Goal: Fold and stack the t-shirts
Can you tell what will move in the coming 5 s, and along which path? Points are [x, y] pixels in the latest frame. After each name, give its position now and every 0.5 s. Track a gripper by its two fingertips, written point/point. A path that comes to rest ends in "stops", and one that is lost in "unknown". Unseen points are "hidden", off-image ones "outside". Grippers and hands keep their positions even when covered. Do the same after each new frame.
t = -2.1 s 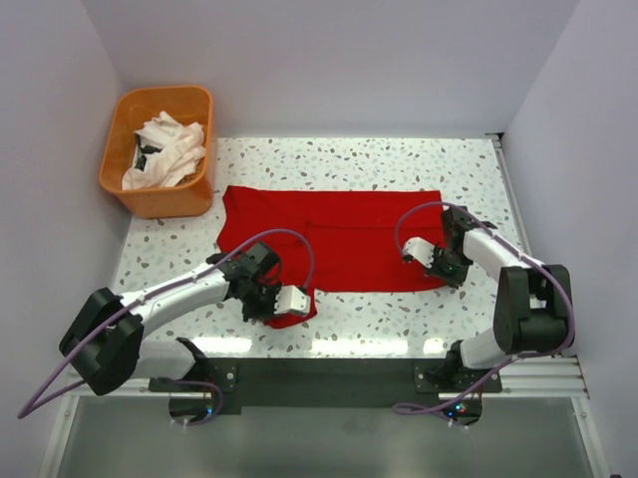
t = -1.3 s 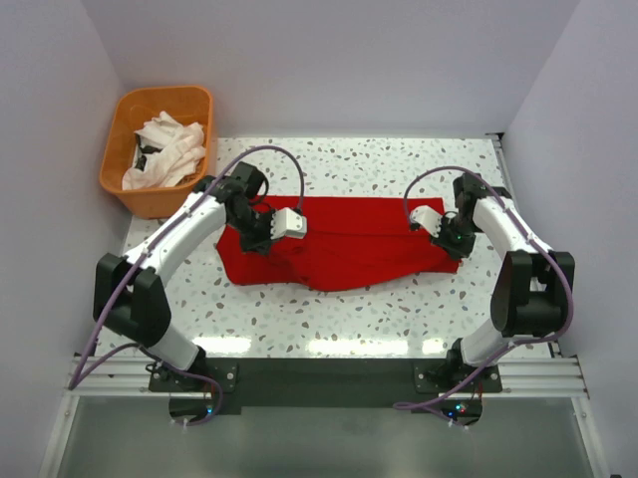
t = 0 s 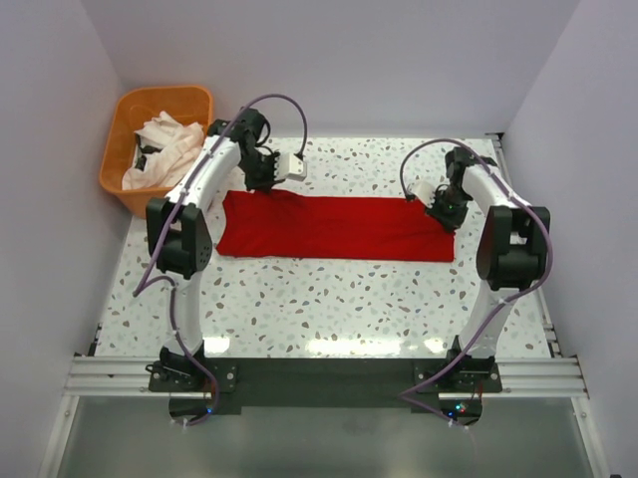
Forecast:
robot's left gripper: [269, 192]/[269, 192] [269, 195]/[269, 195] [254, 181]/[258, 194] [250, 241]/[255, 249] [252, 228]/[260, 238] [260, 179]/[272, 198] [262, 185]/[274, 205] [265, 191]/[274, 211] [264, 193]/[266, 196] stops
robot's right gripper: [449, 231]/[449, 231] [448, 228]/[448, 228] [446, 223]/[452, 213] [439, 244]/[442, 240] [427, 237]/[433, 231] [352, 188]/[361, 174] [297, 203]/[305, 188] [294, 201]/[301, 188] [296, 204]/[302, 193] [299, 201]/[301, 199] [301, 202]/[301, 202]

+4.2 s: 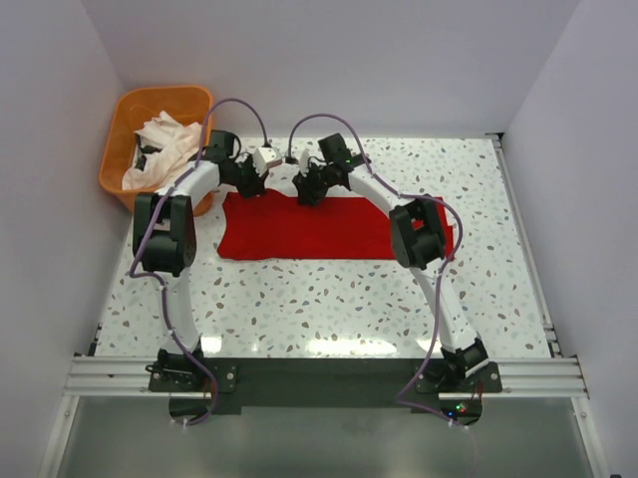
robot's left gripper: [265, 191]/[266, 192] [263, 191]/[263, 191] [263, 195]/[263, 195] [261, 192]/[261, 192] [260, 193]/[260, 193] [261, 191]/[261, 191] [261, 191]/[261, 191] [255, 200]/[255, 200] [252, 227]/[252, 229] [253, 210]/[254, 218] [272, 228]/[274, 233]
robot's right gripper: [298, 204]/[302, 196] [300, 201]/[300, 201] [300, 196]/[300, 196] [299, 196]/[301, 191] [301, 203]/[305, 197] [304, 204]/[305, 203] [305, 206]/[305, 206] [305, 209]/[305, 209] [307, 232]/[308, 227] [309, 213]/[311, 209] [364, 223]/[367, 221]

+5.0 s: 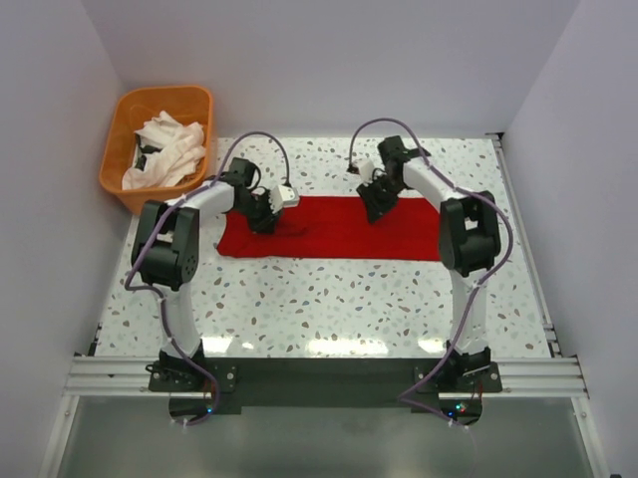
red t-shirt: [335, 228] [337, 221] [340, 229] [341, 232] [340, 238] [340, 246] [340, 245] [340, 247] [332, 247] [330, 245] [329, 243]
robot's left gripper: [272, 227]/[273, 232] [275, 202]/[277, 207] [282, 180]/[285, 184] [283, 174]/[289, 179] [280, 188]/[284, 189] [291, 186]/[295, 187] [296, 169]/[304, 173] [294, 194]/[300, 197] [300, 192]/[306, 194] [294, 176]/[306, 182] [297, 190]/[304, 193]
robot's right gripper: [369, 223]/[372, 220] [411, 225]/[414, 222] [388, 277]/[390, 274] [377, 264]/[378, 261] [394, 269]/[394, 269] [362, 308]/[363, 307] [366, 290]/[367, 289] [370, 307]/[370, 306] [347, 310]/[348, 308] [345, 217]/[346, 215] [344, 205]/[345, 205]

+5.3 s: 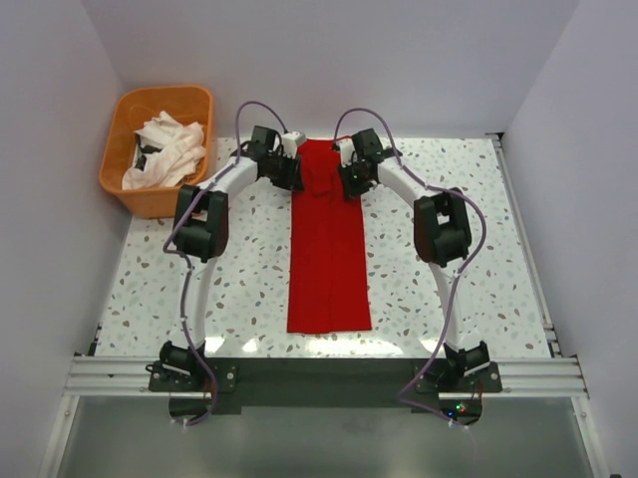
red t-shirt: [328, 238] [329, 227] [329, 227] [329, 227] [329, 227] [329, 227] [329, 227] [328, 231] [327, 218] [326, 204] [326, 198]
robot's left gripper: [299, 188]/[303, 189] [296, 179]/[302, 181] [280, 147]/[301, 161] [275, 170]/[289, 204] [303, 298]/[296, 322] [306, 303]/[300, 319] [303, 307]/[300, 315] [304, 315]/[303, 316] [307, 276]/[307, 277] [304, 216]/[304, 217] [302, 203]/[302, 204]
robot's right gripper: [346, 199]/[346, 198] [345, 189]/[347, 188] [337, 164]/[358, 151] [357, 215]/[365, 181] [371, 320]/[363, 299] [367, 322]/[360, 307] [359, 313]/[358, 309] [357, 314]/[357, 314] [356, 288]/[356, 288] [347, 227]/[347, 227] [348, 209]/[348, 209]

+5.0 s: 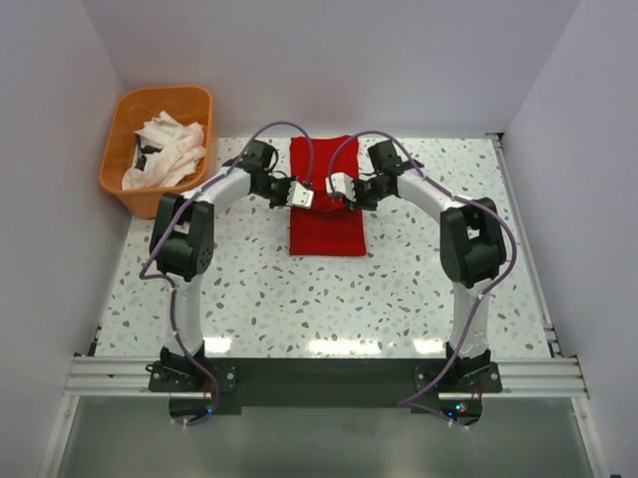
robot's left gripper: [302, 203]/[302, 203] [303, 198]/[303, 199] [302, 193]/[302, 194] [296, 168]/[298, 186] [296, 207]/[297, 223] [299, 238]/[297, 253] [295, 249]/[294, 252] [295, 249]/[295, 250] [294, 249]/[294, 249] [292, 244]/[292, 245] [290, 226]/[290, 226]
robot's right gripper: [348, 208]/[348, 208] [348, 205]/[348, 205] [347, 200]/[347, 200] [354, 204]/[355, 186] [353, 232]/[352, 224] [352, 257]/[351, 249] [351, 251]/[350, 246] [354, 257]/[352, 244] [353, 255]/[351, 243] [352, 245]/[352, 245] [356, 220]/[356, 220]

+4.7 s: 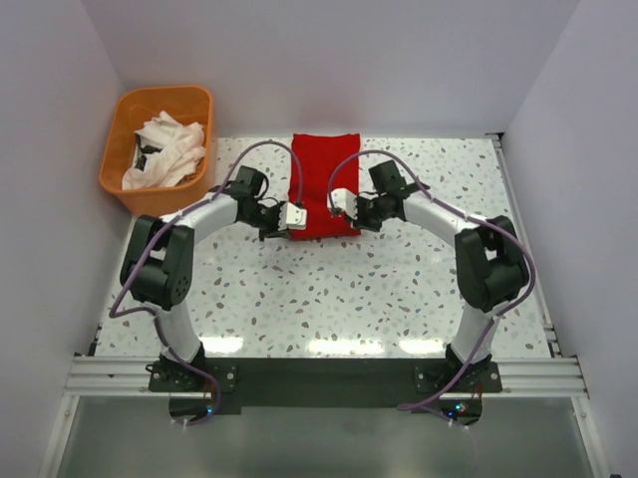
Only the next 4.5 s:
red t-shirt: [325, 187] [328, 204] [334, 253] [334, 255] [333, 247] [333, 239] [334, 234] [336, 233] [339, 235] [350, 230]
robot's left gripper: [291, 236]/[291, 236] [293, 248]/[293, 248] [297, 252]/[297, 253] [302, 226]/[302, 226] [304, 196]/[304, 196] [307, 196]/[307, 196] [312, 190]/[312, 190] [317, 190]/[317, 190] [324, 189]/[324, 189] [327, 178]/[329, 191]
robot's right gripper: [354, 227]/[354, 227] [363, 241]/[363, 241] [376, 263]/[376, 263] [374, 241]/[374, 241] [369, 215]/[369, 215] [368, 213]/[368, 212] [370, 212]/[370, 212] [374, 210]/[374, 210] [380, 220]/[380, 220] [389, 221]/[389, 221]

